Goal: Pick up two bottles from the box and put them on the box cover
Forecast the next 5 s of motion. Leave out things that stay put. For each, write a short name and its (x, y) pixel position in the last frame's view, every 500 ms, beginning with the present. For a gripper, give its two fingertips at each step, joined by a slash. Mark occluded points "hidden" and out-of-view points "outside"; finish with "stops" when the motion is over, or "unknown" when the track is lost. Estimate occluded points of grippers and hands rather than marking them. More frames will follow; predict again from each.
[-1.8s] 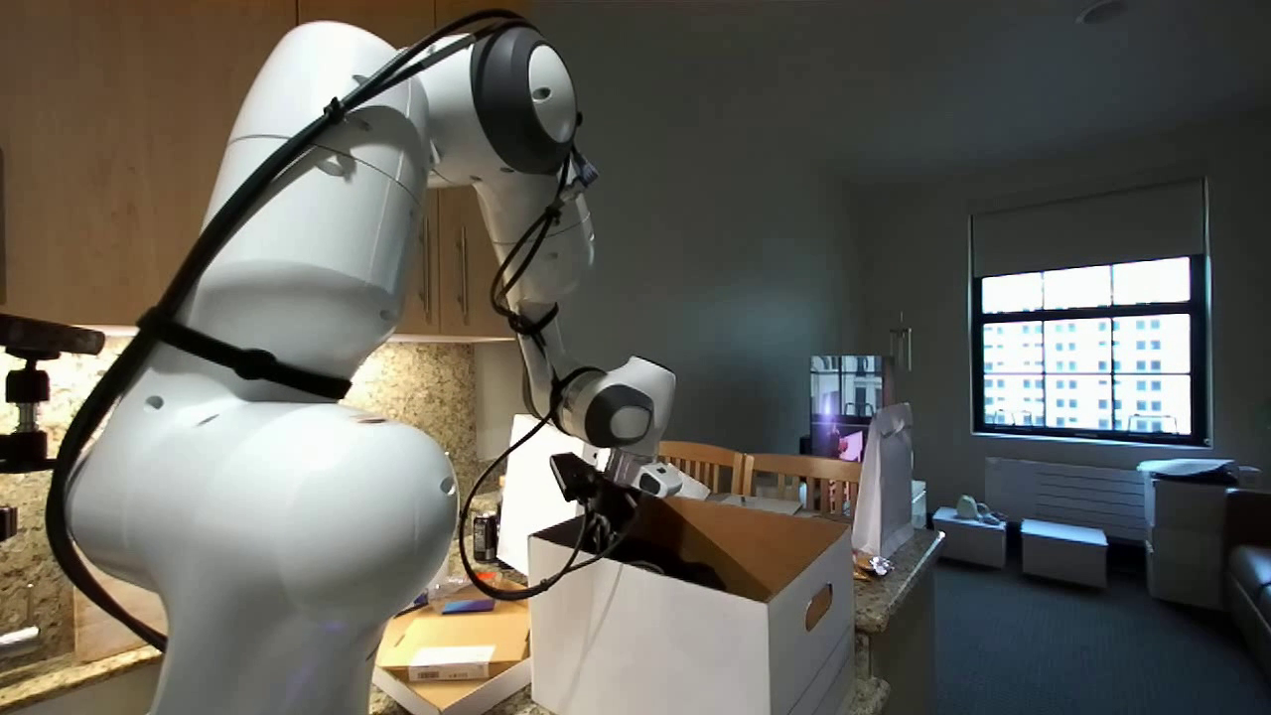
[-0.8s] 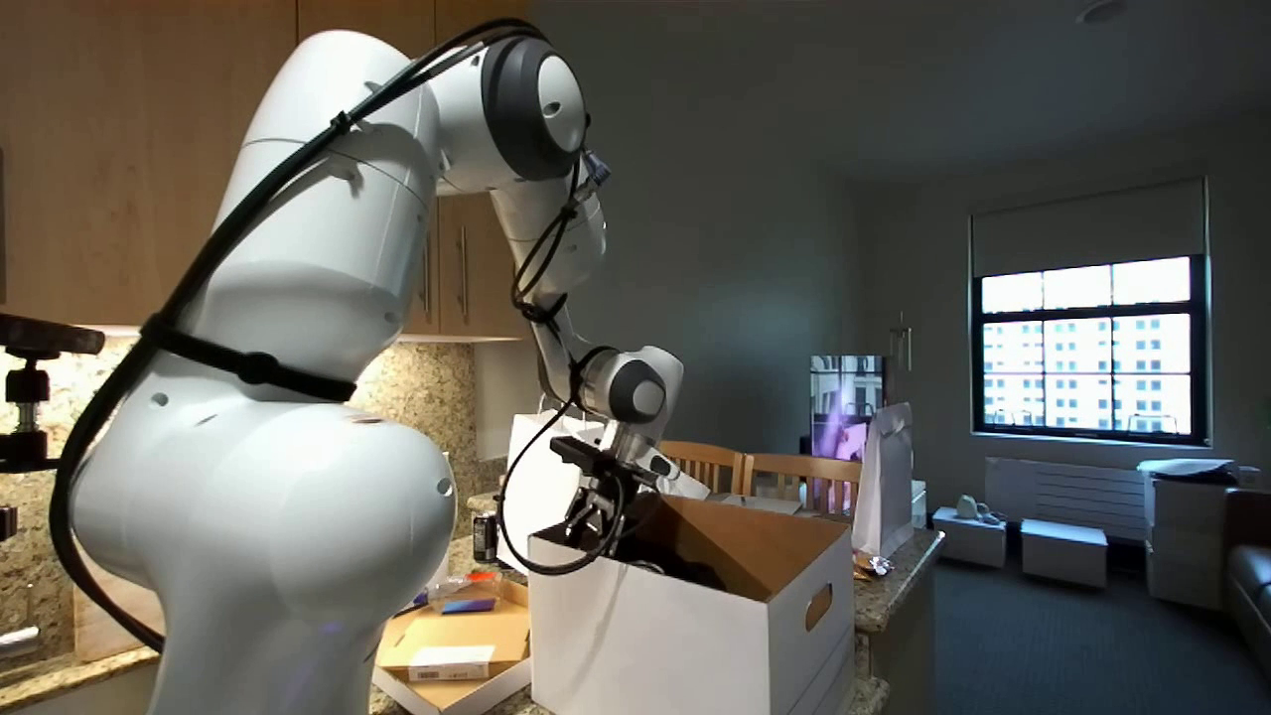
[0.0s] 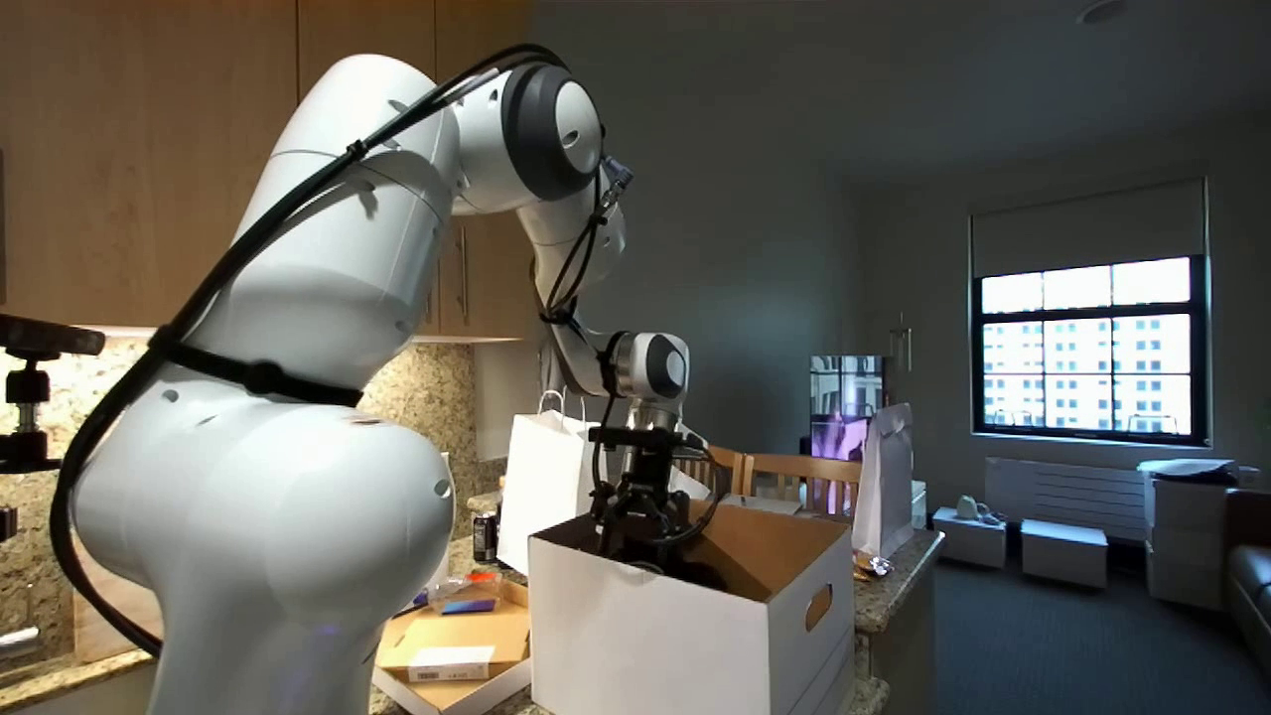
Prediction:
gripper: (659, 563)/(606, 554) (681, 546)/(621, 537) (678, 546)/(618, 538) (672, 535)/(614, 530) (654, 542)/(599, 545) (646, 576)/(594, 583) (645, 591)/(596, 603) (646, 590)/(598, 603) (652, 582)/(605, 600) (672, 576)/(633, 606) (683, 579)/(643, 609)

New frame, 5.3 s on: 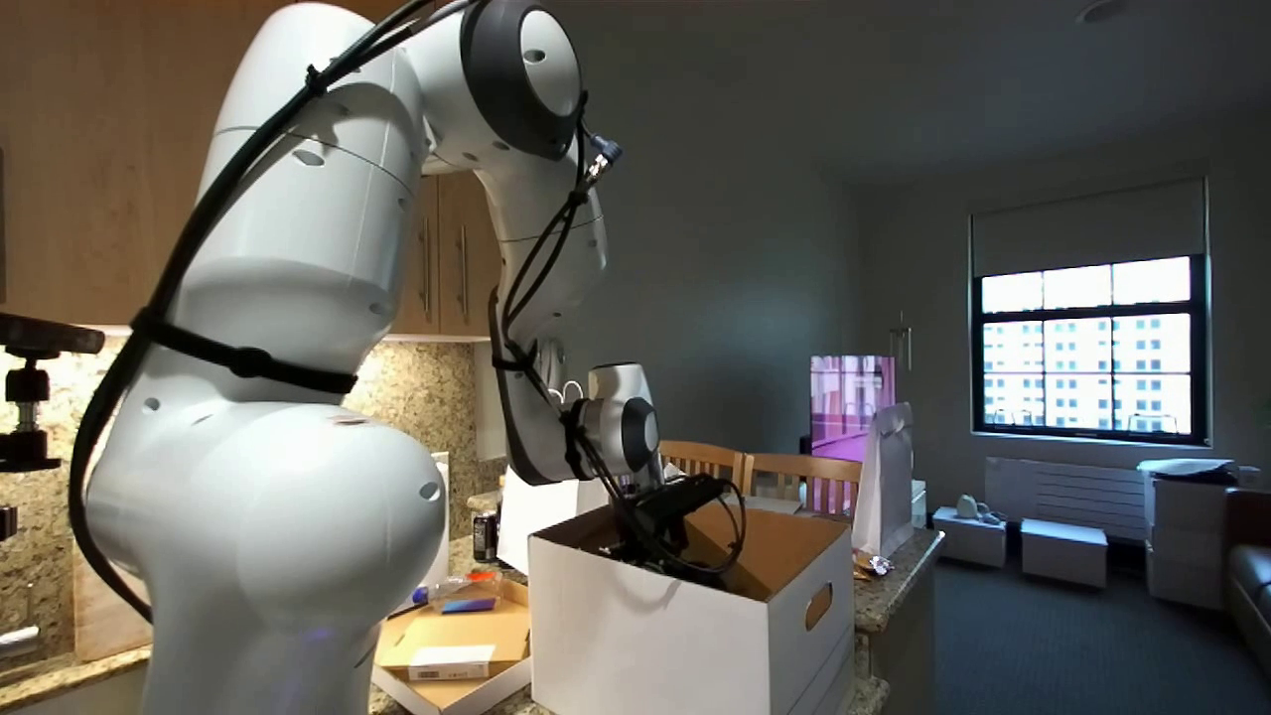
gripper: (672, 583)/(630, 612) (690, 584)/(638, 608) (673, 584)/(621, 606) (672, 583)/(620, 605) (674, 584)/(622, 606) (678, 586)/(626, 608) (666, 593)/(615, 616) (656, 593)/(606, 616) (653, 590)/(604, 614) (648, 588)/(600, 613) (639, 581)/(592, 606)

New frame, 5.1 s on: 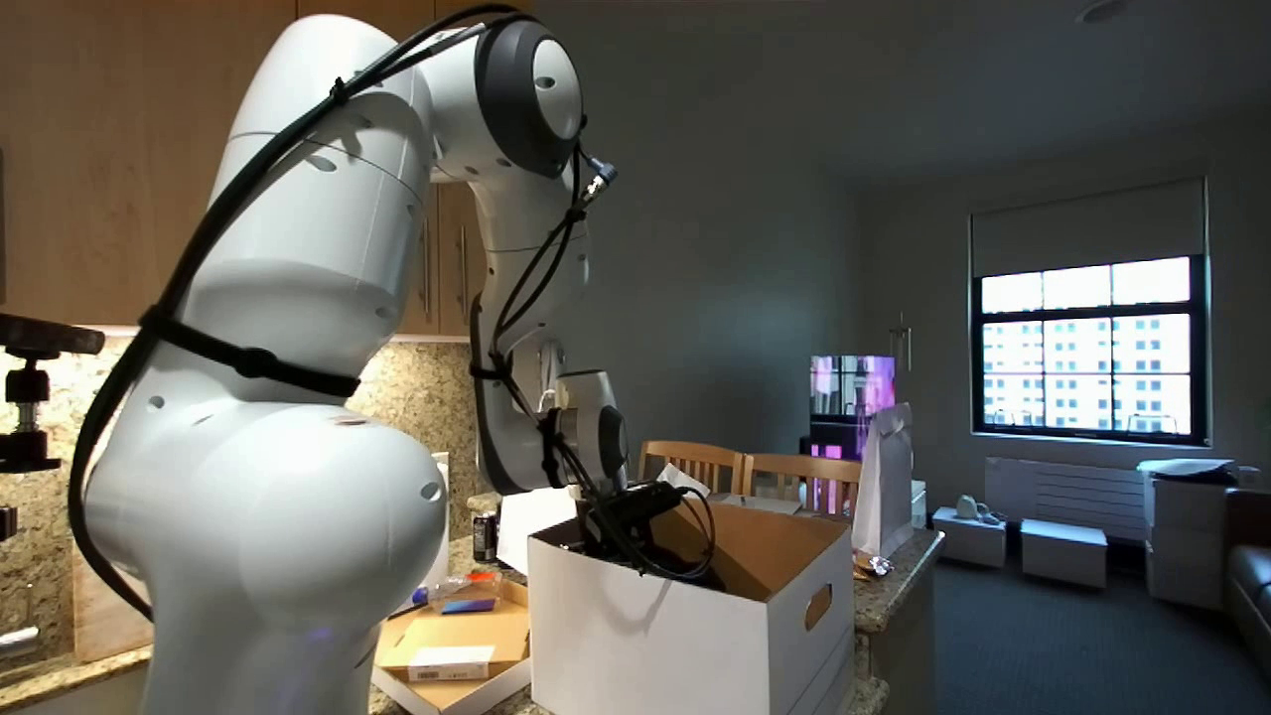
gripper: (637, 580)/(590, 605) (633, 576)/(585, 601) (640, 568)/(593, 593) (648, 564)/(601, 589) (652, 569)/(606, 596) (667, 571)/(623, 598) (683, 561)/(640, 588) (689, 558)/(646, 585) (686, 565)/(645, 593) (686, 572)/(646, 602) (686, 575)/(645, 604)

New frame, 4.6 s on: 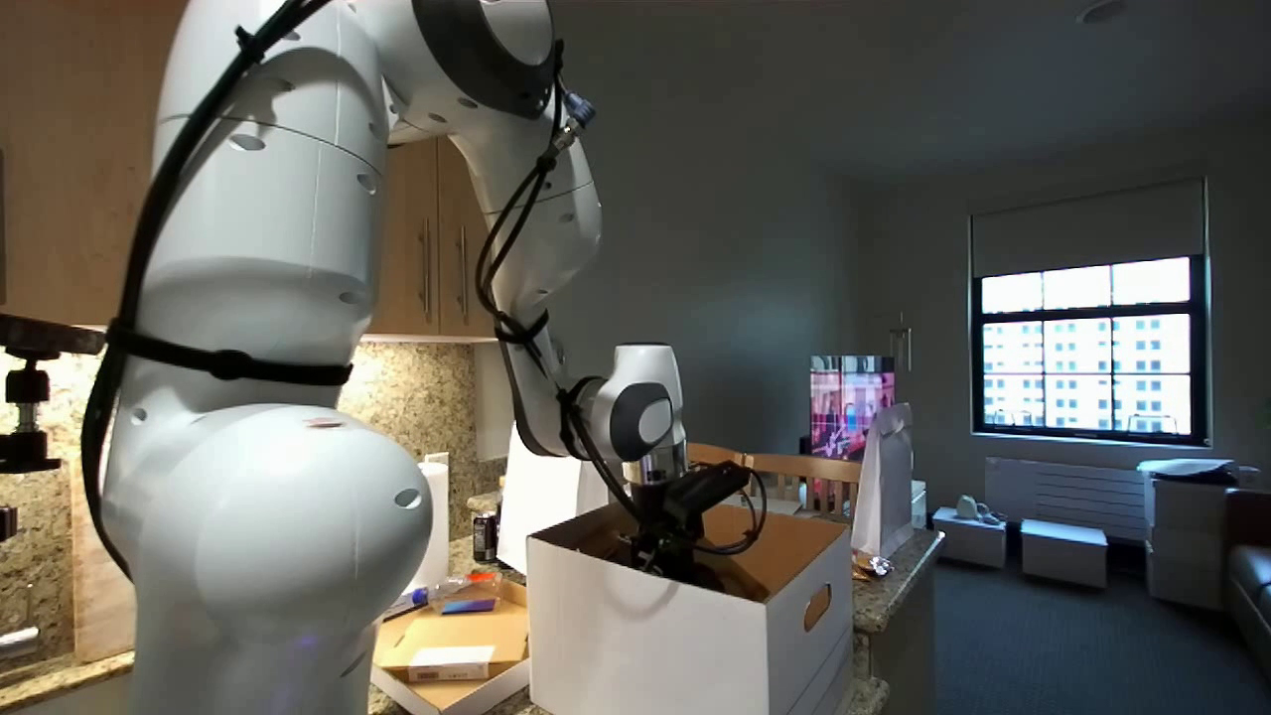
gripper: (686, 572)/(646, 602) (686, 576)/(646, 606) (686, 587)/(645, 618) (682, 594)/(641, 626) (682, 599)/(643, 633) (683, 610)/(655, 638) (683, 621)/(664, 640) (682, 622)/(664, 641) (681, 619)/(663, 638) (675, 589)/(658, 608) (671, 571)/(654, 590)

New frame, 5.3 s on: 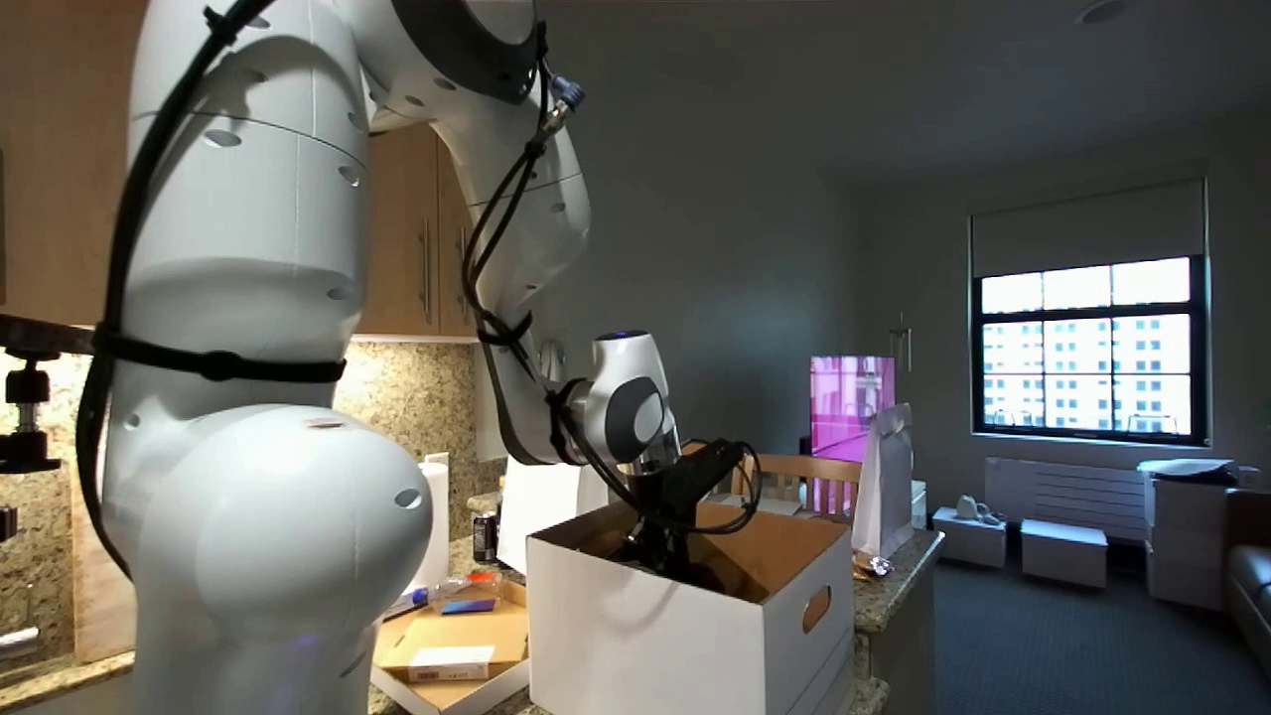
white cardboard box: (687, 616) (687, 616) (687, 616) (687, 616) (687, 616) (687, 616) (683, 618) (678, 621) (673, 623) stops
gripper: (682, 561)/(665, 578) (687, 552)/(654, 586) (676, 552)/(638, 589) (661, 551)/(621, 585) (654, 546)/(614, 580) (654, 548)/(615, 583) (649, 556)/(608, 590) (643, 576)/(599, 609) (633, 598)/(586, 629) (628, 606)/(579, 636) (626, 612)/(577, 642)

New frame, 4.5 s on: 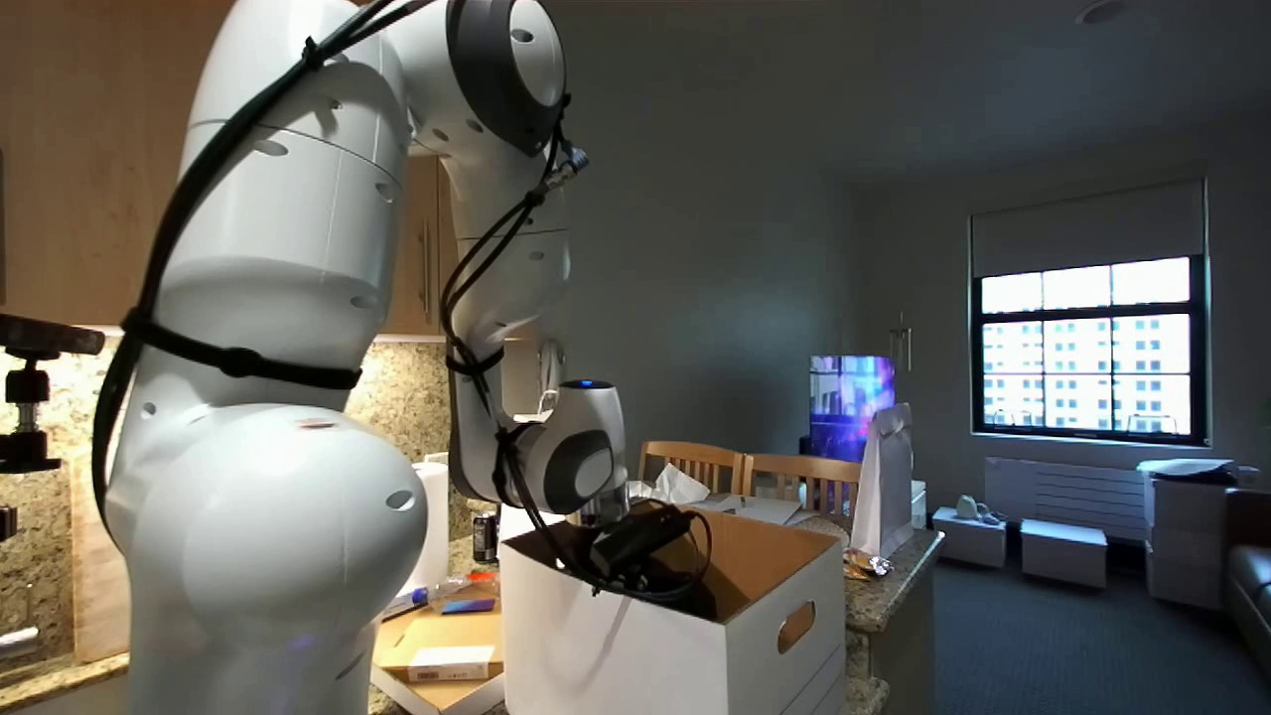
gripper: (628, 606)/(579, 636) (626, 613)/(576, 643) (622, 617)/(571, 647) (605, 617)/(555, 647) (612, 623)/(561, 651) (605, 629)/(553, 655) (622, 613)/(571, 641) (622, 623)/(569, 646) (623, 628)/(568, 648) (619, 629)/(566, 655) (605, 628)/(554, 657)

